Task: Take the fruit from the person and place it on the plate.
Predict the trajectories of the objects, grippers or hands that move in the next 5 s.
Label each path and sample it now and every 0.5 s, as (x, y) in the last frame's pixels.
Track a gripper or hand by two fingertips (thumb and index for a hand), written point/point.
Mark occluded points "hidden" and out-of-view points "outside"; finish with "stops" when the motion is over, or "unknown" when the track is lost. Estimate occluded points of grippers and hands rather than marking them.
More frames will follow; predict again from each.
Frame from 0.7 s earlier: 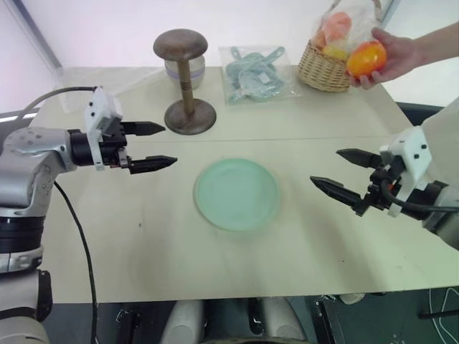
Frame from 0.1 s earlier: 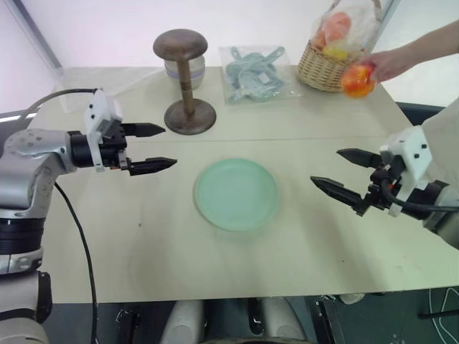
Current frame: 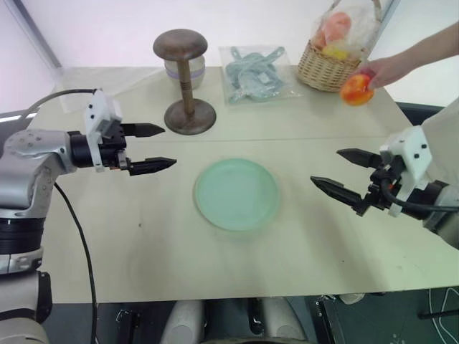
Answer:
red-orange apple: (357, 89) (313, 78) (269, 67) (236, 63) (250, 79) (254, 76) (255, 78) (259, 80) (264, 81) (265, 100) (253, 158)
left gripper: (165, 130)/(177, 161) (165, 130)/(178, 160) (166, 129)/(178, 158) (166, 127)/(179, 157) (167, 122)/(182, 152) (170, 122)/(184, 152) stops
right gripper: (336, 152)/(310, 178) (337, 151)/(311, 176) (339, 150)/(311, 175) (337, 144)/(311, 162) (317, 117)/(300, 113) (281, 96)/(272, 91) (263, 85)/(253, 77) (259, 86)/(250, 78) (257, 86)/(248, 78) (262, 98)/(248, 104) (254, 148)/(239, 168)
person's hand: (370, 87)/(349, 77) (329, 75)/(299, 71) (288, 62)/(249, 64) (258, 56)/(212, 64) (273, 72)/(224, 83) (278, 69)/(227, 79) (279, 72)/(228, 82) (284, 73)/(232, 85) (290, 72)/(237, 86) (364, 76)/(328, 81) outside

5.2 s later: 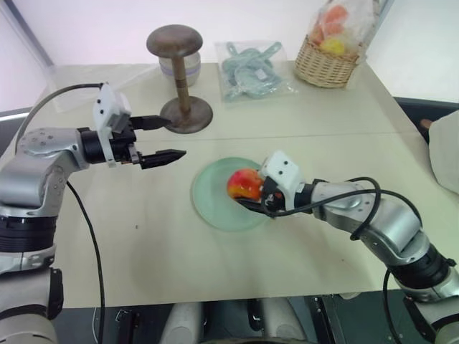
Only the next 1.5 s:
left gripper: (172, 122)/(186, 152) (161, 154)/(166, 188) (158, 164)/(159, 200) (161, 163)/(163, 199)
right gripper: (248, 175)/(234, 199) (248, 175)/(232, 200) (246, 170)/(231, 198) (270, 146)/(250, 175)

